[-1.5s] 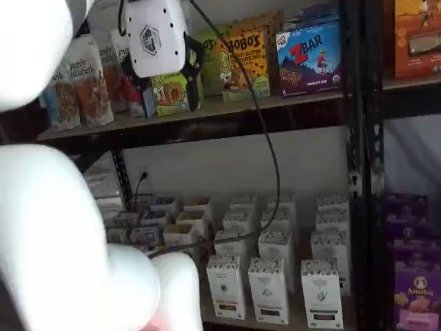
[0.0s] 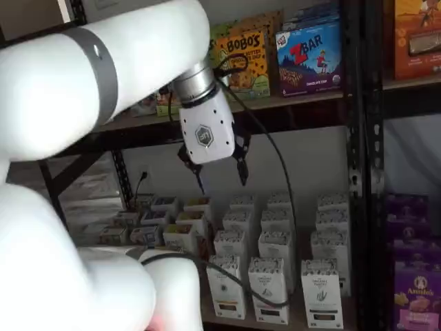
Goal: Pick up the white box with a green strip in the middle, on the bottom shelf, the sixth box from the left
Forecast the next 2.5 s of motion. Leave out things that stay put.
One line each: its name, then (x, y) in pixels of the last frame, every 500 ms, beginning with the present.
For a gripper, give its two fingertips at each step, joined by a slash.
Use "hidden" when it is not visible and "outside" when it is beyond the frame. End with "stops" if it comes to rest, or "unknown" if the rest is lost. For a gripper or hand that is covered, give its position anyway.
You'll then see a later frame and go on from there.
gripper: (208, 186)/(243, 178) (222, 213)/(256, 208) (235, 240)/(267, 236) (248, 262)/(279, 260) (262, 275)/(293, 273) (267, 274)/(297, 272)

